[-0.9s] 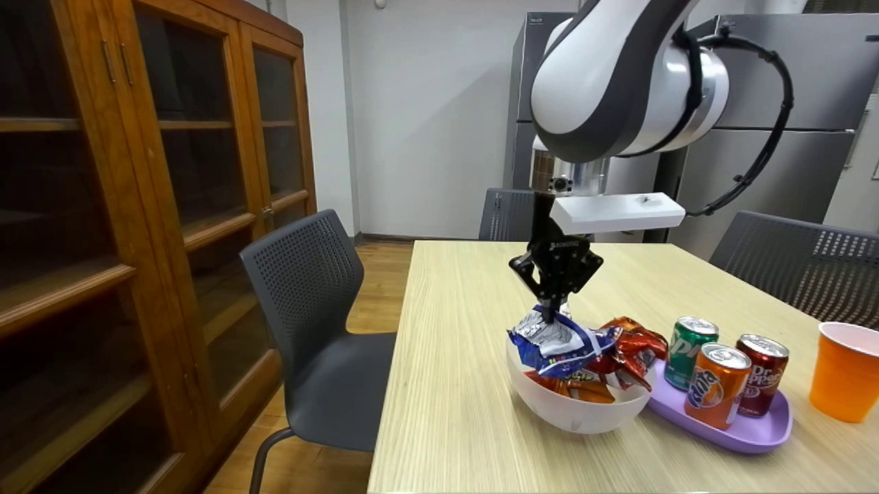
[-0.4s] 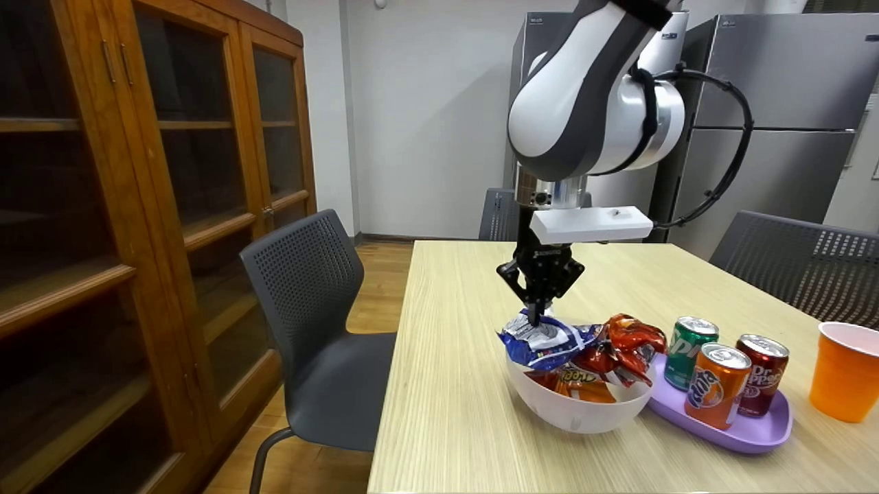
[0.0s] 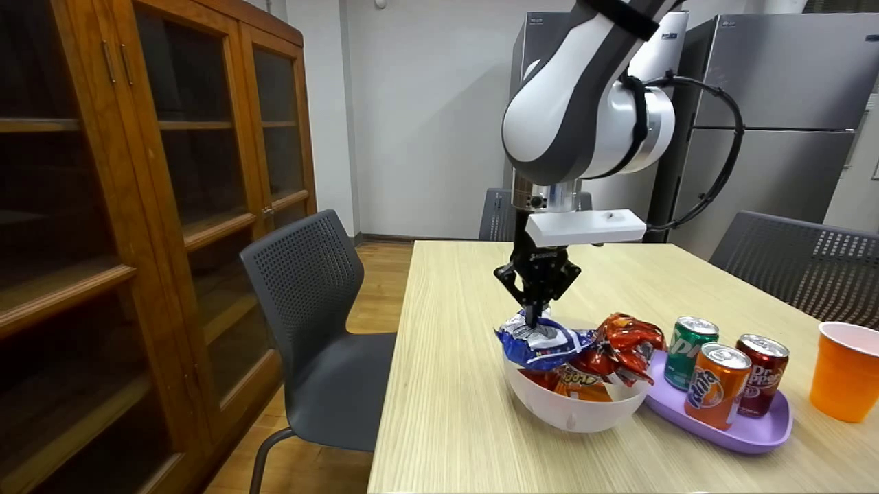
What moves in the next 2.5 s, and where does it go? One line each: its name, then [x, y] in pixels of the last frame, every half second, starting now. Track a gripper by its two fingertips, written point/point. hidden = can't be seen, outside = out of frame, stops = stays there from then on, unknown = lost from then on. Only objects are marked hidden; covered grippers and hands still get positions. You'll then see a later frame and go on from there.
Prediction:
gripper: [533, 325]/[531, 325] [550, 312]/[521, 317] [575, 282]/[524, 290] [607, 255]/[552, 258] [629, 241]/[571, 240] [628, 244]/[570, 243]

